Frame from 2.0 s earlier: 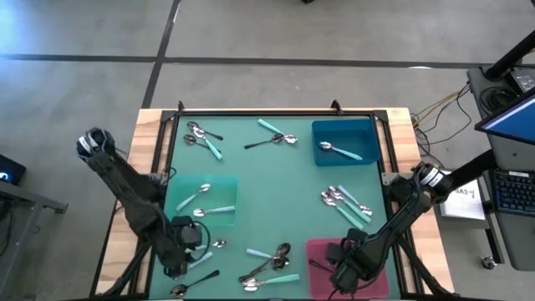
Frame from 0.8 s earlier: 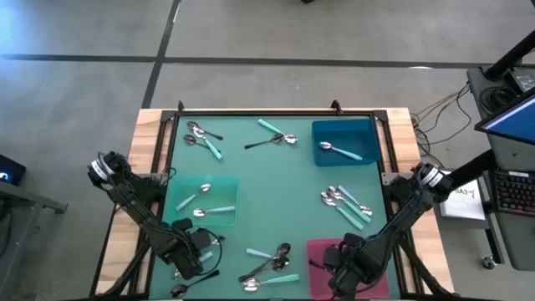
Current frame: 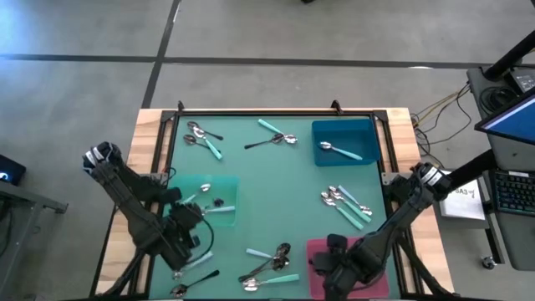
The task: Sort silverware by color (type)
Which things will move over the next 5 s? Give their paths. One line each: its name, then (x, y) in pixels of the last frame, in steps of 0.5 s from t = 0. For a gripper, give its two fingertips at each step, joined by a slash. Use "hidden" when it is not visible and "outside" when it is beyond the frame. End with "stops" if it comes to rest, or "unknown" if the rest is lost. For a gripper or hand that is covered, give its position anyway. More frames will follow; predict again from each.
blue-handled spoon: (203, 208) (192, 207) (201, 205) (210, 204) stops
black spoon: (269, 260) (269, 260) (269, 260) (269, 260) (269, 260) (269, 260) (269, 259) (282, 257) (304, 255) hidden (347, 269)
robot's left gripper: (195, 209)/(195, 211) (196, 197)/(198, 201) (213, 213)/(216, 220) (218, 220)/(219, 228) (219, 222)/(221, 230) (219, 221)/(220, 230) stops
robot's right gripper: (323, 277)/(323, 268) (295, 265)/(295, 257) (276, 264)/(274, 257) (271, 266)/(270, 262) (271, 264)/(269, 260) (265, 264)/(264, 260) (265, 261)/(264, 257) (266, 257)/(266, 257) (287, 246)/(287, 246) (334, 275)/(334, 275) (345, 273)/(345, 273)

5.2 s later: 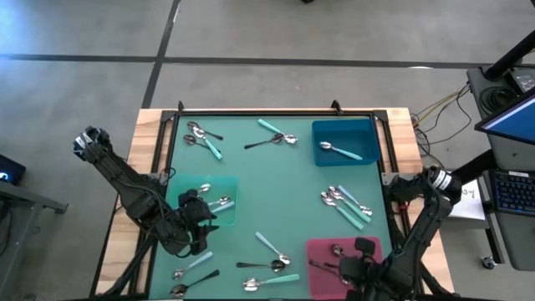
blue-handled spoon: (192, 266) (192, 266) (192, 266) (192, 266) (192, 266) (198, 248) (196, 207) (195, 198) (195, 199) (194, 203) (193, 208)
robot's left gripper: (217, 218)/(219, 226) (206, 248)/(208, 256) (188, 262)/(191, 270) (188, 261)/(191, 268) (191, 263)/(191, 264) (192, 250)/(193, 250) (197, 204)/(197, 204) (188, 189)/(191, 192) (204, 197)/(208, 203) (212, 192)/(216, 199) (214, 181)/(218, 187)
robot's right gripper: (346, 271)/(346, 269) (345, 272)/(347, 262) (340, 268)/(342, 258) (335, 265)/(337, 254) (335, 263)/(337, 254) (330, 255)/(331, 247) (318, 238)/(319, 230) (310, 225)/(312, 217) (326, 203)/(329, 196) (343, 214)/(346, 208) (342, 213)/(345, 207)

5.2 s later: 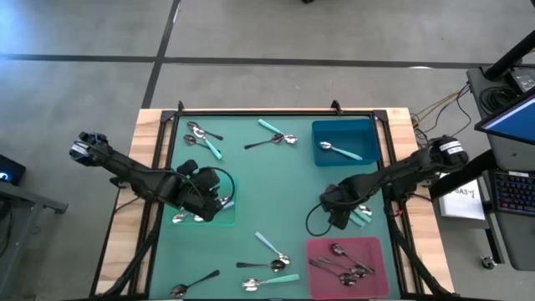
green-handled spoon: (343, 210) (344, 210) (339, 183) (341, 159) (342, 142) (341, 146) stops
green-handled spoon: (349, 204) (349, 204) (349, 204) (349, 204) (349, 204) (349, 204) (349, 204) (349, 204) (349, 205) (346, 198) (343, 156)
robot's left gripper: (214, 179)/(218, 186) (214, 178)/(218, 185) (215, 167)/(220, 172) (211, 149)/(217, 154) (208, 145)/(214, 150) (209, 149)/(215, 154) (214, 153)/(219, 159) (216, 153)/(221, 160) (217, 153)/(221, 159) stops
robot's right gripper: (341, 212)/(343, 206) (339, 212)/(339, 211) (322, 178)/(323, 177) (335, 139)/(336, 138) (338, 138)/(341, 135) (338, 151)/(341, 147) (344, 187)/(347, 183) (347, 207)/(351, 202) (349, 210)/(352, 206) (342, 209)/(343, 207) (333, 154)/(333, 153)

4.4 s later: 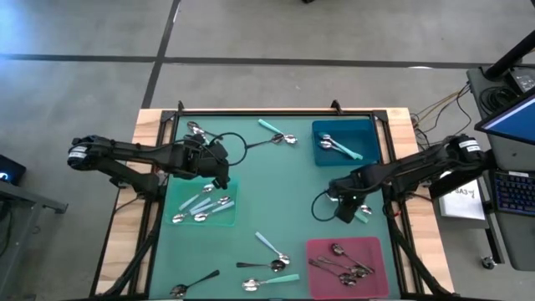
green-handled spoon: (347, 207) (343, 164) (347, 145) stops
green-handled spoon: (207, 143) (207, 143) (207, 143) hidden hidden (199, 147) (198, 149) (207, 140) (230, 138) (256, 137) (273, 138)
black spoon: (205, 131) (205, 131) (205, 131) hidden hidden (198, 145) (196, 148) hidden hidden hidden hidden
robot's left gripper: (217, 153)/(222, 159) (220, 155)/(224, 161) (219, 159)/(222, 165) (217, 155)/(220, 161) (217, 151)/(216, 155) (214, 153)/(213, 156) (214, 153)/(213, 156) (221, 138)/(222, 141) (230, 125)/(231, 127) (257, 126)/(257, 129) (275, 129)/(275, 132)
robot's right gripper: (346, 209)/(347, 208) (331, 166)/(331, 164) (346, 138)/(349, 134) (344, 139)/(351, 131) (344, 138)/(350, 130) (341, 136)/(347, 128) (340, 135)/(346, 127) (335, 135)/(341, 128) (303, 142)/(307, 134) (284, 142)/(287, 133) (280, 141)/(282, 131)

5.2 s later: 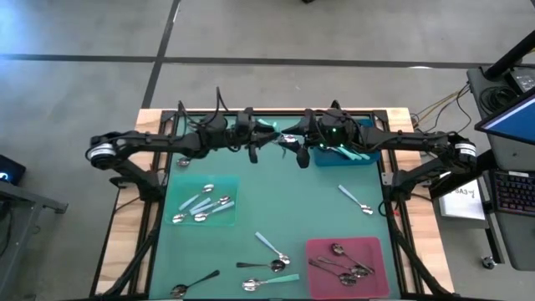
green-handled spoon: (279, 139) (281, 139) (282, 139) (287, 129) (311, 135) (334, 144) stops
black spoon: (196, 156) (196, 156) (196, 156) (196, 156) (196, 156) (196, 156) (196, 156) (197, 155) (204, 150) (211, 145) (230, 142)
black spoon: hidden hidden hidden hidden hidden hidden hidden hidden hidden (214, 142) (230, 141)
robot's left gripper: (279, 129)/(279, 132) (280, 130)/(280, 133) (280, 129)/(280, 132) (279, 126)/(280, 135) (269, 132)/(271, 141) (225, 141)/(230, 149) (209, 150)/(215, 157) (197, 147)/(204, 153) (198, 155)/(202, 158) (207, 153)/(207, 153) (239, 129)/(239, 129)
robot's right gripper: (279, 143)/(281, 132) (278, 141)/(280, 131) (278, 136)/(278, 134) (281, 130)/(281, 128) (318, 126)/(319, 124) (337, 137)/(339, 134) (333, 139)/(340, 130) (330, 142)/(336, 133) (328, 140)/(334, 132) (328, 140)/(334, 132) (312, 147)/(317, 139)

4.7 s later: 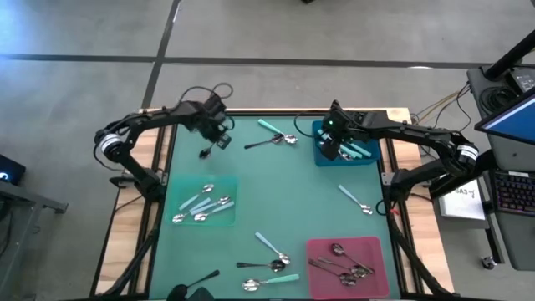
black spoon: (214, 143) (240, 141) (267, 140) (283, 138) (284, 138) (286, 137) (294, 138) (303, 150) (326, 212) (337, 255) (343, 274)
black spoon: (214, 142) (240, 141) (267, 140) (283, 138) (284, 138) (286, 137) (294, 138) (303, 150) (326, 212) (337, 255) (343, 274)
robot's left gripper: (218, 139)/(218, 139) (256, 131)/(256, 131) (282, 130)/(282, 130) (285, 131)/(285, 132) (285, 131)/(285, 131) (289, 131)/(289, 131) (289, 130)/(289, 130) (277, 134)/(278, 137) (263, 141)/(264, 144) (254, 140)/(255, 142) (240, 147)/(242, 149)
robot's right gripper: (327, 142)/(332, 133) (298, 144)/(302, 137) (284, 141)/(287, 133) (282, 139)/(285, 131) (282, 139)/(284, 131) (282, 137)/(283, 130) (283, 134)/(283, 133) (302, 148)/(302, 148) (323, 219)/(323, 219) (341, 259)/(341, 259) (347, 265)/(348, 260)

